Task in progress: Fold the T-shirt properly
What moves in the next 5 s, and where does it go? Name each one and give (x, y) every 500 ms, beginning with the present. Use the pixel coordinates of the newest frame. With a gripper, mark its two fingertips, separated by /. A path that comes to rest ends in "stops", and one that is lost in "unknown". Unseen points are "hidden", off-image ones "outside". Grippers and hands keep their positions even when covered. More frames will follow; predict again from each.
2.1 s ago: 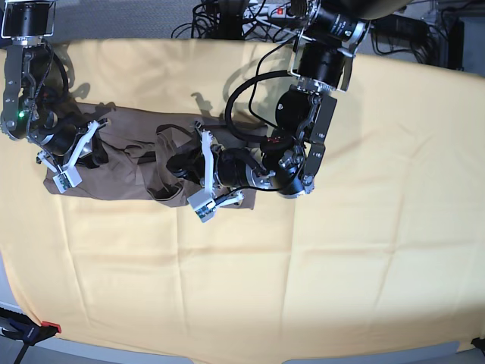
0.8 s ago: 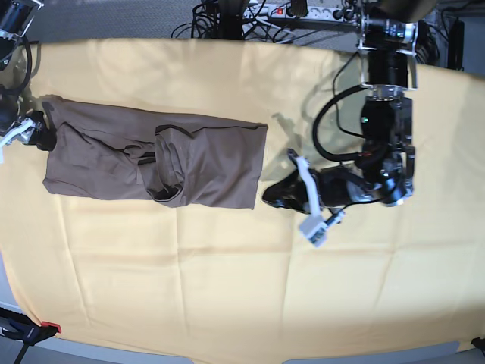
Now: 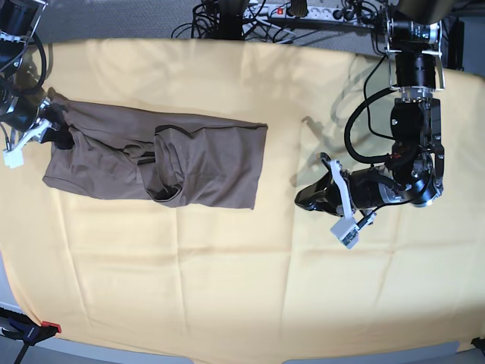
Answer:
brown T-shirt: (155, 157) (120, 157) (123, 160) (145, 163) (166, 165) (179, 166) (179, 165) (180, 165) (179, 165) (179, 170) (182, 188)
robot's left gripper: (300, 203)/(299, 203) (314, 202)/(313, 202) (313, 199)/(313, 199) (312, 195)/(312, 195) (312, 194)/(312, 193) (312, 194)/(312, 193) (298, 197)/(298, 196) (227, 135)/(227, 134) (201, 122)/(201, 122) (207, 138)/(207, 138) (236, 200)/(236, 199)
robot's right gripper: (74, 148)/(73, 147) (32, 164)/(30, 164) (50, 190)/(48, 191) (115, 187)/(112, 189) (186, 174)/(183, 177) (234, 165)/(214, 203) (155, 218)/(154, 219) (155, 238)/(155, 238) (141, 219)/(140, 219) (127, 207)/(127, 207) (142, 171)/(141, 172)

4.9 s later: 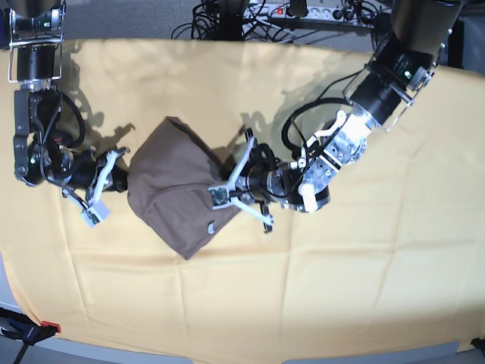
brown T-shirt: (180, 187) (186, 190) (186, 190) (187, 188) (190, 179) (192, 172) stops
robot's left gripper: (231, 185)/(230, 185) (253, 225)/(253, 224) (313, 243)/(312, 242) (315, 231)/(315, 231) (314, 230)/(314, 229) (312, 213)/(311, 213) (346, 139)/(346, 139) (377, 50)/(376, 49) outside outside (316, 9)/(316, 9)
robot's right gripper: (138, 184)/(137, 185) (128, 179)/(127, 180) (116, 199)/(115, 200) (140, 181)/(140, 181) (167, 125)/(166, 126) (109, 170)/(109, 171) (76, 116)/(75, 117) (65, 40)/(64, 41) outside outside outside

